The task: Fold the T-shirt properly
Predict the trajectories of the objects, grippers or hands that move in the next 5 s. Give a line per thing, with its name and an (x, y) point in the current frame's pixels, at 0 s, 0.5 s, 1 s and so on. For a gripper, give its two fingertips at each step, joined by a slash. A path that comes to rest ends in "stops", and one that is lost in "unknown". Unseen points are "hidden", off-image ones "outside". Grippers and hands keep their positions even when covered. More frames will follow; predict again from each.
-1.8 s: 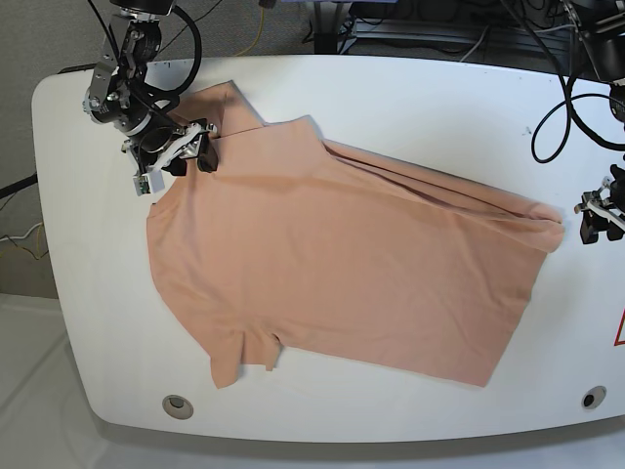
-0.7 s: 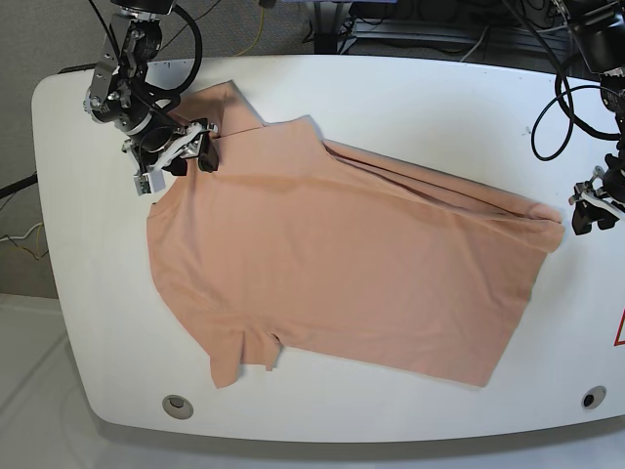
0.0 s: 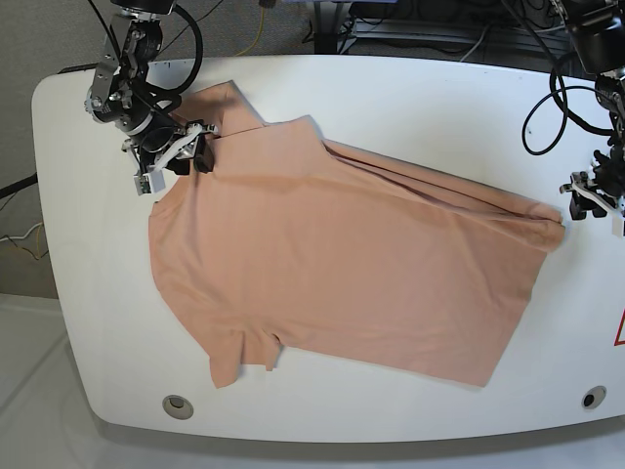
robot's left gripper: (595, 221)/(575, 223) (593, 224)/(578, 224) (592, 219)/(570, 221) (587, 216)/(566, 217) (553, 241)/(538, 241) (575, 231)/(553, 233) (577, 229)/(555, 229) (578, 232)/(556, 232) (579, 235)/(558, 235) (568, 236)/(561, 236) (576, 231)/(552, 230)
robot's right gripper: (212, 168)/(191, 171) (203, 167)/(201, 167) (220, 167)/(196, 172) (227, 177)/(207, 180) (224, 192)/(224, 192) (259, 179)/(227, 184) (260, 166)/(230, 171) (244, 181)/(214, 187) (278, 173)/(247, 187) (280, 181)/(254, 196) (255, 174)/(230, 183)

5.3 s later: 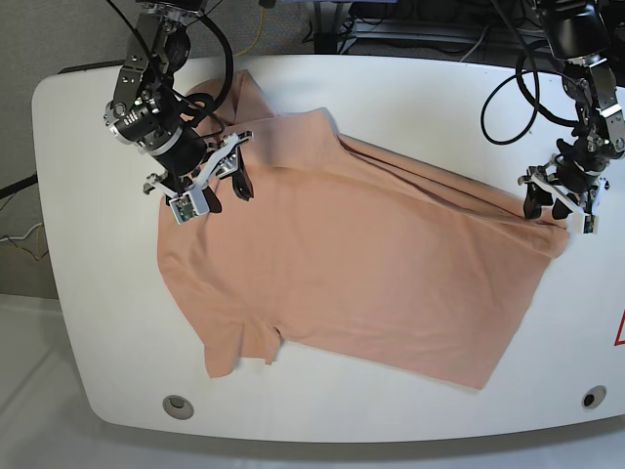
robot's left gripper: (557, 220)/(533, 220) (562, 235)/(537, 233) (569, 248)/(543, 245) (552, 256)/(526, 250) (543, 244)/(518, 238) (540, 241)/(515, 235) (537, 233)/(513, 227) (536, 210)/(511, 202) (535, 197)/(510, 188) (547, 187)/(522, 178) (543, 186)/(518, 178)
robot's right gripper: (249, 195)/(223, 206) (246, 190)/(219, 202) (235, 154)/(209, 167) (224, 134)/(198, 144) (225, 121)/(200, 130) (229, 111)/(209, 117) (234, 126)/(228, 128) (226, 149)/(219, 151) (206, 168)/(199, 170) (184, 160)/(178, 161) (185, 154)/(178, 156)

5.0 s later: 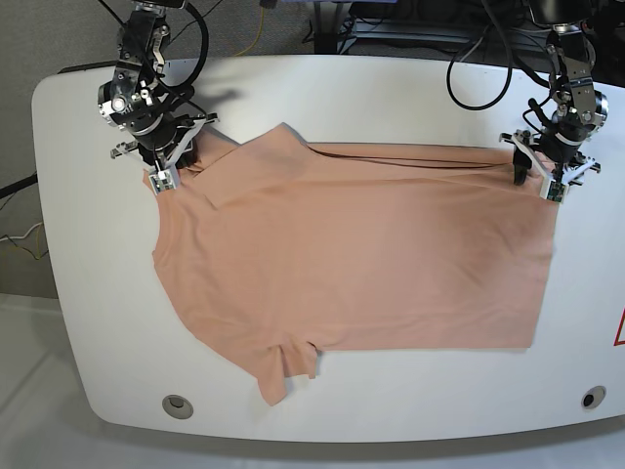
peach T-shirt: (341, 251) (338, 244) (333, 234) (322, 217) (322, 209) (322, 204) (324, 197) stops
robot's left gripper: (543, 186)/(518, 178) (535, 171)/(510, 164) (526, 152)/(501, 147) (517, 138)/(491, 133) (521, 123)/(495, 117) (526, 128)/(500, 122) (540, 136)/(513, 129) (553, 140)/(527, 133) (557, 172)/(530, 166) (564, 208)/(536, 203) (573, 247)/(545, 241)
robot's right gripper: (185, 154)/(178, 156) (185, 142)/(178, 144) (172, 129)/(165, 130) (158, 112)/(151, 114) (158, 105)/(151, 106) (157, 103)/(150, 104) (157, 92)/(150, 94) (155, 98)/(144, 101) (163, 116)/(138, 122) (161, 140)/(136, 146) (142, 217)/(115, 222)

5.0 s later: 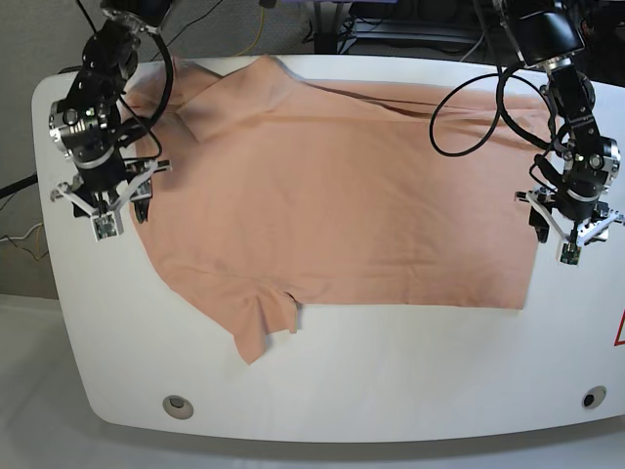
robot's left gripper: (573, 247)/(545, 241) (583, 266)/(538, 256) (585, 269)/(541, 260) (581, 287)/(537, 276) (581, 285)/(537, 274) (581, 288)/(537, 277) (577, 287)/(533, 277) (564, 278)/(521, 269) (564, 288)/(522, 284) (569, 287)/(531, 291) (553, 280)/(516, 287)
robot's right gripper: (142, 217)/(115, 222) (145, 259)/(105, 264) (152, 264)/(117, 264) (169, 258)/(136, 255) (173, 259)/(140, 256) (204, 259)/(170, 259) (186, 255)/(184, 255) stops

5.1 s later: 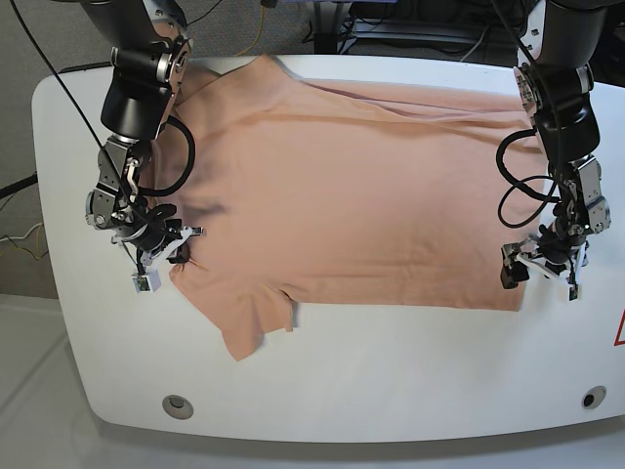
peach T-shirt: (329, 193) (329, 193) (328, 193) (329, 193) (331, 193) (332, 193) (333, 193) (331, 191) (332, 186) (334, 181) (341, 182)
robot's left gripper: (548, 279)/(511, 287) (528, 281)/(491, 288) (516, 284)/(480, 292) (495, 283)/(494, 283) (507, 287)/(505, 287) (510, 293)/(508, 293) (509, 292)/(508, 292) (491, 281)/(489, 280) (492, 269)/(490, 268) (508, 269)/(507, 269) (516, 286)/(514, 285)
robot's right gripper: (183, 254)/(181, 254) (183, 254)/(181, 254) (183, 253)/(181, 253) (184, 254)/(182, 254) (185, 254)/(182, 254) (186, 253)/(184, 253) (193, 246)/(191, 247) (192, 244)/(189, 244) (181, 248)/(178, 248) (183, 237)/(181, 238) (185, 239)/(182, 239)

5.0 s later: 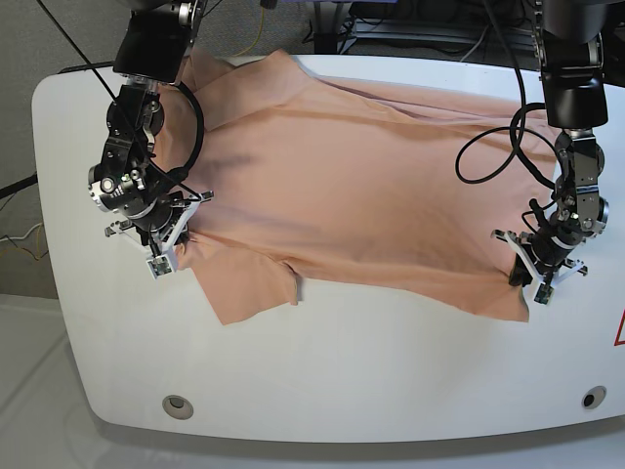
peach T-shirt: (341, 182) (337, 177) (339, 170) (343, 163) (342, 159) (339, 150) (337, 135) (337, 126) stops
robot's left gripper: (516, 286)/(514, 285) (508, 279)/(507, 278) (518, 278)/(516, 277) (526, 274)/(525, 273) (529, 267)/(528, 265) (534, 240)/(532, 239) (542, 199)/(540, 198) (543, 197)/(541, 196) (546, 197)/(544, 196) (566, 201)/(539, 184) (568, 215)/(533, 192)
robot's right gripper: (185, 239)/(182, 239) (175, 258)/(173, 258) (171, 244)/(169, 245) (169, 225)/(167, 226) (161, 204)/(159, 205) (161, 180)/(159, 181) (158, 153)/(156, 154) (158, 130)/(155, 131) (166, 121)/(164, 122) (168, 127)/(166, 127) (188, 125)/(145, 135)

